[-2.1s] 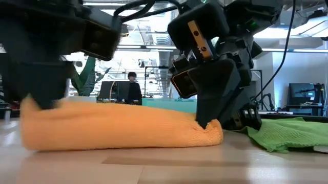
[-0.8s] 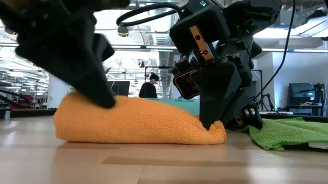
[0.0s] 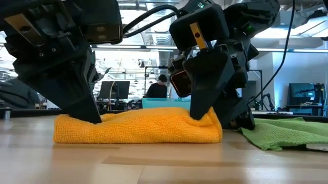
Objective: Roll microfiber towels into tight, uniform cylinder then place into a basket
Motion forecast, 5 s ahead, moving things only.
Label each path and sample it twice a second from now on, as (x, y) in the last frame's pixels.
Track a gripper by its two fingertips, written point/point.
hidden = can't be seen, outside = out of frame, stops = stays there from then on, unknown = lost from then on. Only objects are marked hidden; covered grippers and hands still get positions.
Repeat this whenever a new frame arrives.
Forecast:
orange microfiber towel: (140, 127) (137, 120) (137, 120) (137, 120) (137, 120) (137, 120) (137, 120) (136, 122) (133, 127) (131, 127) (129, 122)
green microfiber towel: (288, 133) (277, 124) (274, 124) (272, 124) (272, 123) (274, 119) stops
left gripper: (97, 124)/(98, 119) (93, 123)/(95, 119) (93, 123)/(95, 119) (93, 123)/(95, 119) (93, 123)/(95, 119) (93, 123)/(95, 119) (93, 123)/(95, 119) (93, 123)/(95, 119) (93, 123)/(95, 119) (90, 116)/(91, 112) (83, 89)/(86, 85)
right gripper: (195, 120)/(219, 126) (191, 84)/(211, 99) (214, 86)/(225, 91) (237, 88)/(240, 83) (251, 127)/(253, 124) (248, 114)/(250, 111) (216, 71)/(220, 68) (178, 75)/(182, 73) (181, 115)/(187, 113) (181, 119)/(186, 117) (181, 119)/(186, 117)

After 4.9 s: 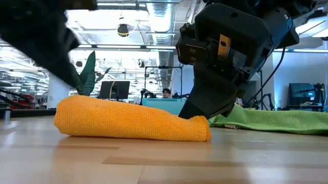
left gripper: (79, 88)/(82, 85) (101, 91)/(104, 87) (119, 96)/(121, 92) (117, 110)/(119, 106) (116, 122)/(118, 119) (116, 121)/(118, 118) (116, 121)/(118, 118) (116, 121)/(118, 118) (116, 121)/(118, 118) (119, 121)/(121, 118) (120, 117)/(123, 114)
right gripper: (181, 119)/(186, 117) (181, 119)/(186, 117) (181, 119)/(186, 117) (180, 119)/(185, 117) (179, 119)/(184, 117) (210, 95)/(209, 90) (225, 38)/(217, 20) (204, 54)/(201, 31) (190, 110)/(172, 97) (182, 135)/(175, 117) (176, 129)/(178, 116)

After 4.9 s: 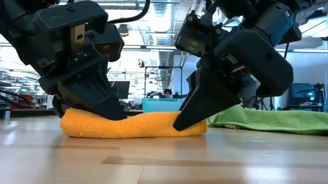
orange microfiber towel: (133, 125) (133, 122) (133, 122) (133, 122) (133, 122) (134, 121) (138, 118) (139, 119) (130, 120) (133, 118) (133, 118)
left gripper: (122, 121)/(125, 118) (113, 99)/(117, 96) (102, 46)/(105, 43) (95, 53)/(100, 47) (92, 101)/(100, 88) (89, 135)/(98, 120) (86, 118)/(90, 114) (89, 112)/(88, 112) (77, 120)/(84, 114) (10, 136)/(32, 137) (66, 64)/(71, 65)
right gripper: (176, 129)/(178, 117) (176, 128)/(178, 116) (175, 128)/(178, 116) (175, 128)/(178, 116) (175, 128)/(178, 116) (179, 125)/(181, 114) (195, 110)/(197, 109) (194, 106)/(202, 109) (177, 108)/(193, 112) stops

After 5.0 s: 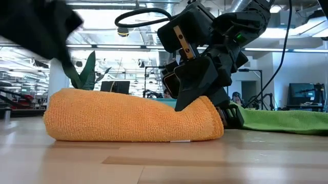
orange microfiber towel: (133, 118) (133, 118) (136, 121) (140, 123) (140, 124) (140, 124) (144, 123) (145, 124) (142, 127) (141, 127) (139, 126)
left gripper: (66, 64)/(71, 65) (119, 89)/(121, 85) (114, 102)/(117, 99) (109, 114)/(112, 112) (104, 108)/(107, 105) (99, 103)/(101, 98) (94, 120)/(97, 111) (98, 113)/(101, 107) (91, 115)/(96, 112) (85, 120)/(90, 117) (83, 121)/(88, 118)
right gripper: (177, 111)/(193, 113) (179, 112)/(194, 114) (178, 110)/(200, 114) (177, 109)/(206, 114) (180, 113)/(205, 117) (184, 117)/(203, 119) (185, 117)/(203, 119) (186, 118)/(204, 119) (186, 118)/(204, 119) (184, 117)/(204, 119) (181, 113)/(206, 116)

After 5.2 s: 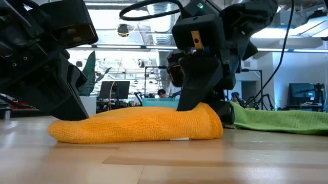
left gripper: (82, 122)/(88, 119) (81, 122)/(87, 119) (81, 122)/(87, 119) (81, 122)/(87, 119) (79, 123)/(87, 119) (77, 125)/(87, 120) (86, 122)/(96, 116) (113, 110)/(119, 107) (115, 119)/(120, 116) stops
right gripper: (180, 112)/(207, 114) (196, 93)/(209, 100) (180, 39)/(182, 61) (186, 95)/(190, 98) (190, 111)/(195, 110) (193, 117)/(200, 116) (196, 120)/(203, 119) (196, 120)/(203, 119) (196, 120)/(203, 119) (199, 111)/(205, 110) (208, 73)/(210, 73)

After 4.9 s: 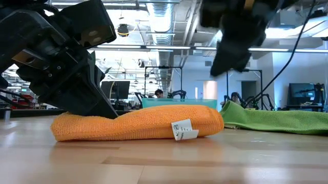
orange microfiber towel: (138, 124) (138, 124) (138, 124) (139, 124) (141, 124) (147, 122) stops
left gripper: (114, 119)/(118, 117) (114, 119)/(118, 117) (114, 119)/(118, 117) (114, 119)/(118, 117) (115, 119)/(119, 117) (112, 107)/(116, 104) (97, 65)/(100, 61) (113, 78)/(116, 72) (119, 115)/(123, 106) (115, 124)/(117, 114) (117, 125)/(119, 111)
right gripper: (212, 76)/(216, 73) (190, 59)/(188, 72) (173, 62)/(169, 81) (171, 102)/(171, 105) (188, 119)/(186, 101) (195, 123)/(190, 102) stops

